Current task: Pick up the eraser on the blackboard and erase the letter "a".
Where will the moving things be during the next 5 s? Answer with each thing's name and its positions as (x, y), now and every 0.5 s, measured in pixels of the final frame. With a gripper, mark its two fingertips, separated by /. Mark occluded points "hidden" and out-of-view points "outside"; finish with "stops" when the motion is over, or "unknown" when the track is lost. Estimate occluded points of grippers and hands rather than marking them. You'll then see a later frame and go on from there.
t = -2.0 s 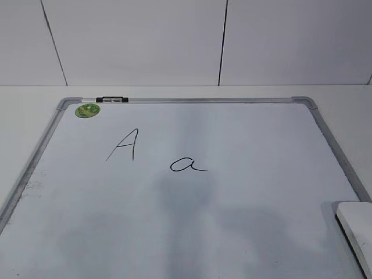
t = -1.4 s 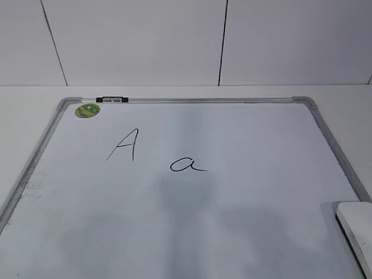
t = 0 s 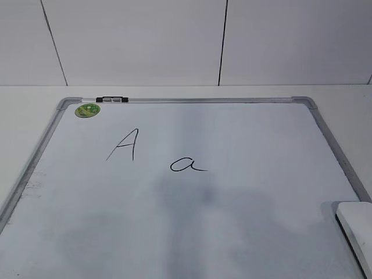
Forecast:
right gripper: outside outside outside outside outside (365, 238)/(371, 237) (364, 244)/(371, 242) (360, 249)/(371, 248) (356, 253)/(371, 252) (354, 256)/(371, 255) (352, 259)/(371, 256)

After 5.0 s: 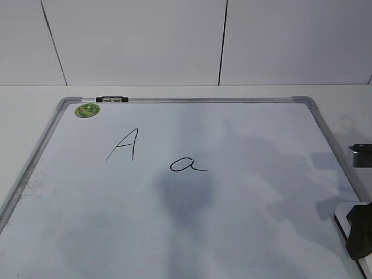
white board eraser: (366, 241) (366, 241) (366, 241) (366, 233) (371, 212) (371, 209) (371, 180) (369, 168) (367, 170) stops
left gripper: outside outside outside outside outside outside outside outside outside (2, 149)/(0, 148) (12, 155)/(0, 154)
right gripper: (352, 259)/(371, 256) (352, 258)/(371, 256) (352, 257)/(371, 255) (352, 248)/(371, 246) (364, 234)/(371, 231) (370, 226)/(371, 222) (371, 197)/(371, 193) (366, 184)/(371, 180) (358, 184)/(371, 180) (352, 184)/(371, 180) (351, 182)/(371, 178)

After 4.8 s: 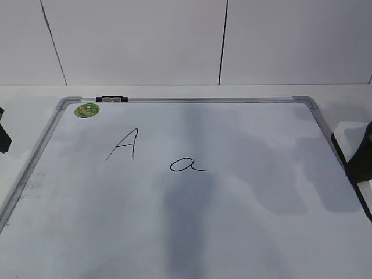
white board eraser: (364, 170) (363, 169) (363, 168) (363, 168) (363, 168) (340, 161) (296, 149) (248, 147) (218, 156) (203, 165) (189, 174)
left gripper: (5, 152)/(0, 151) (21, 160)/(0, 159) (27, 175)/(8, 176) (28, 180)/(12, 181) (27, 181)/(16, 182) stops
right gripper: (352, 183)/(371, 179) (350, 181)/(371, 177) (350, 180)/(371, 176) (350, 180)/(371, 176) (350, 179)/(371, 175) (325, 172)/(353, 165) (277, 157)/(316, 146) (230, 155)/(270, 140) (202, 164)/(238, 147) (187, 174)/(221, 154) (173, 184)/(205, 160)

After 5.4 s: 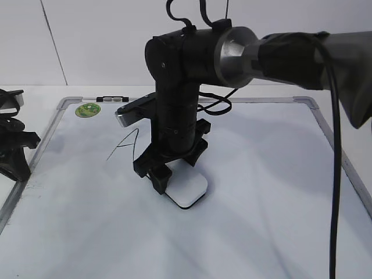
white board eraser: (177, 181) (194, 168) (220, 153) (201, 163) (188, 152) (182, 138) (237, 118) (289, 108) (310, 126) (319, 133) (329, 140)
right gripper: (160, 193)/(192, 165) (178, 179)/(210, 156) (206, 162)/(238, 143) (186, 173)/(218, 151) (172, 162)/(204, 140) (166, 149)/(198, 126) (222, 126)/(255, 110) (273, 114)/(308, 102) (292, 131)/(329, 120) (300, 138)/(341, 128) (309, 144)/(351, 137)

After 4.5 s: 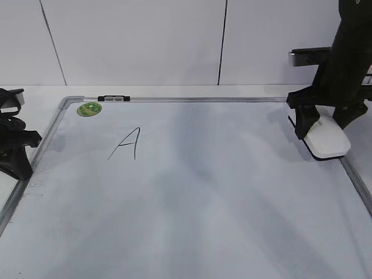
white board eraser: (320, 134) (329, 140) (338, 147) (337, 145) (334, 140) (334, 140) (330, 147) (327, 152) stops
right gripper: (301, 138)/(341, 128) (309, 145)/(352, 137) (318, 151)/(362, 145) (317, 149)/(361, 144) (314, 143)/(357, 139) (313, 143)/(355, 139) (310, 151)/(351, 147) (309, 154)/(348, 151) (310, 141)/(347, 141) (328, 131)/(357, 131) (356, 129)/(371, 130)

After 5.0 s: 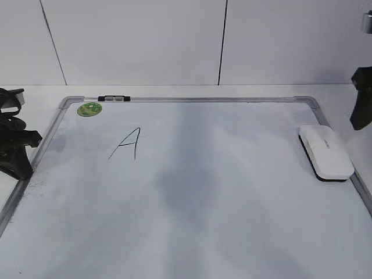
left gripper: (28, 179)/(20, 180) (28, 179)/(20, 180) (31, 163)/(16, 165) (21, 136)/(6, 138) outside outside outside outside outside outside outside

